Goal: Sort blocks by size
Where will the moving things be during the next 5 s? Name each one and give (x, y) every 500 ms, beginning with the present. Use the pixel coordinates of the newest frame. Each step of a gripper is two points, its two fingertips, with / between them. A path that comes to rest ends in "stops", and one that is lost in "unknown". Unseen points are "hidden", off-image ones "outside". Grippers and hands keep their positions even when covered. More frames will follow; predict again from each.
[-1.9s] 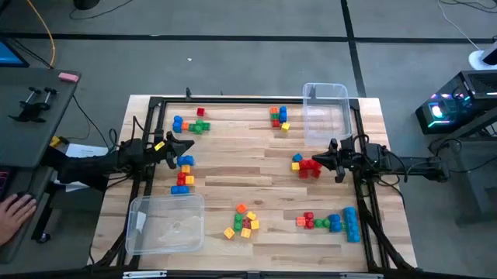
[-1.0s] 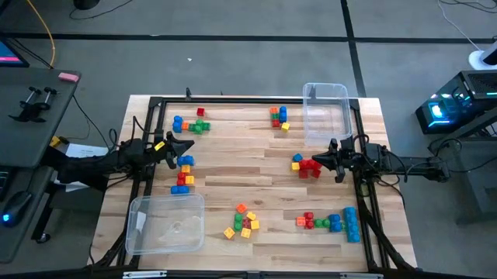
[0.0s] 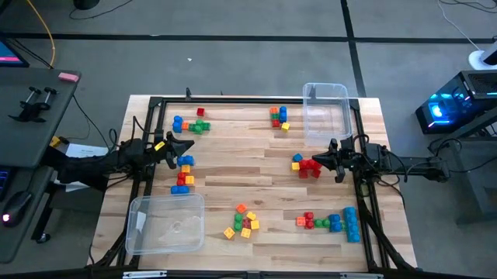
large blue block: (178, 124) (178, 124) (178, 124) (178, 124) (178, 124) (178, 124) (178, 124) (178, 124) (178, 123) (183, 122) (195, 150)
robot's left gripper: (194, 143)/(194, 143) (194, 143)/(194, 143) (194, 143)/(194, 143) (178, 121)/(178, 121) (179, 92)/(184, 95) (169, 106)/(178, 109) (172, 122)/(180, 124) (173, 121)/(182, 122) (174, 123)/(181, 124) (177, 109)/(181, 110) (194, 156)/(196, 158)

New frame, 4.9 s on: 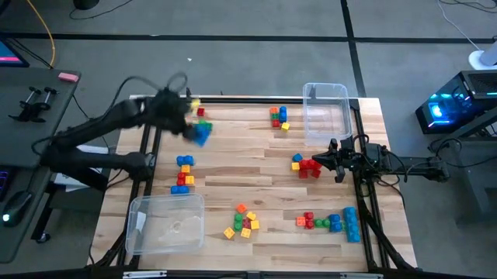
large blue block: (200, 135) (176, 209) (182, 222) (187, 232) (187, 232) (187, 232) (187, 232) (187, 232) (188, 238) (188, 245) (189, 249)
blue two-stud block: (185, 160) (185, 160) (185, 160) (185, 160) (185, 160) (185, 160) (185, 161) (190, 158) (191, 174) (190, 195) (187, 213)
clear plastic bin with white label: (165, 224) (165, 224) (165, 224) (165, 224) (165, 224) (165, 224) (165, 224) (165, 224) (166, 229) (167, 236) (168, 240)
robot's left gripper: (197, 137)/(199, 138) (176, 206)/(177, 209) (176, 200)/(179, 210) (185, 155)/(187, 167) (187, 152)/(187, 163) (186, 153)/(186, 164) (187, 155)/(187, 165) (192, 156)/(192, 160) (203, 152)/(204, 156) (195, 194)/(195, 199) (177, 223)/(176, 228)

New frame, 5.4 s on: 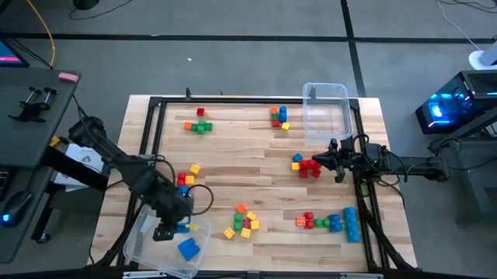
large blue block: (189, 249) (198, 241) (203, 232) (203, 232) (202, 235) (202, 239) stops
blue two-stud block: (182, 226) (184, 219) (186, 212) (186, 212) (184, 217) (182, 222) stops
clear plastic bin with white label: (168, 240) (175, 226) (179, 218) (179, 218) (178, 223) (176, 229) stops
robot's left gripper: (177, 221)/(174, 232) (188, 202)/(185, 214) (196, 170)/(196, 182) (197, 170)/(197, 170) (188, 190)/(188, 190) (185, 195)/(185, 195) (189, 170)/(189, 171) (176, 174)/(184, 177) (170, 182)/(182, 183) (171, 188)/(183, 189) (175, 181)/(186, 183)

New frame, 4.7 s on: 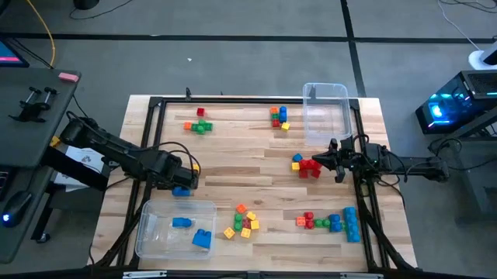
large blue block: (182, 191) (184, 183) (185, 178) (184, 177) (184, 177) (185, 176) (189, 167) (194, 158) (194, 187) (196, 216) (197, 225)
robot's left gripper: (172, 188)/(184, 188) (177, 175)/(187, 179) (181, 164)/(185, 174) (184, 169)/(178, 180) (187, 173)/(180, 183) (188, 175)/(181, 184) (187, 177)/(183, 183) (190, 161)/(188, 167) (210, 169)/(210, 174) (193, 216)/(193, 224) (204, 186)/(205, 196)

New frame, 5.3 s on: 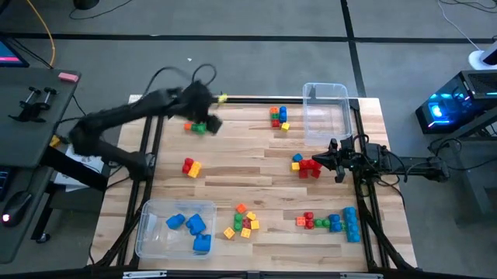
large green block: (201, 126) (201, 126) (201, 126) (204, 125) (209, 123) (209, 122) (209, 122) (209, 122) (210, 122) (205, 141) (199, 165)
small green block: hidden (209, 126) (209, 126) (214, 125) (218, 123) (219, 123) (219, 123) (219, 123) (220, 123) (221, 123) (224, 122)
robot's left gripper: (210, 116)/(218, 121) (196, 123)/(204, 125) (198, 124)/(207, 125) (203, 121)/(207, 122) (206, 115)/(206, 115) (203, 115)/(210, 116) (203, 120)/(212, 119) (201, 123)/(210, 122) (207, 120)/(209, 120) (208, 109)/(208, 109) (216, 126)/(216, 126)

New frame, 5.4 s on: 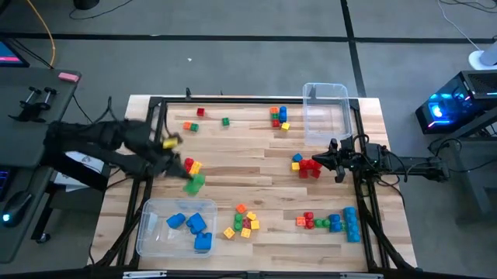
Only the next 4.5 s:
large green block: (194, 184) (179, 219) (182, 243) stops
robot's left gripper: (193, 182)/(193, 182) (181, 216)/(181, 217) (203, 209)/(201, 212) (245, 97)/(246, 103) (237, 97)/(239, 103) (202, 87)/(204, 95) (194, 87)/(196, 96) (197, 88)/(200, 96) stops
robot's right gripper: (312, 157)/(312, 157) (312, 157)/(312, 157) (312, 157)/(312, 157) (315, 147)/(315, 147) (326, 123)/(326, 123) (309, 164)/(312, 156) (308, 173)/(308, 164) (309, 166)/(307, 157) (304, 161)/(303, 152) (304, 165)/(303, 156)

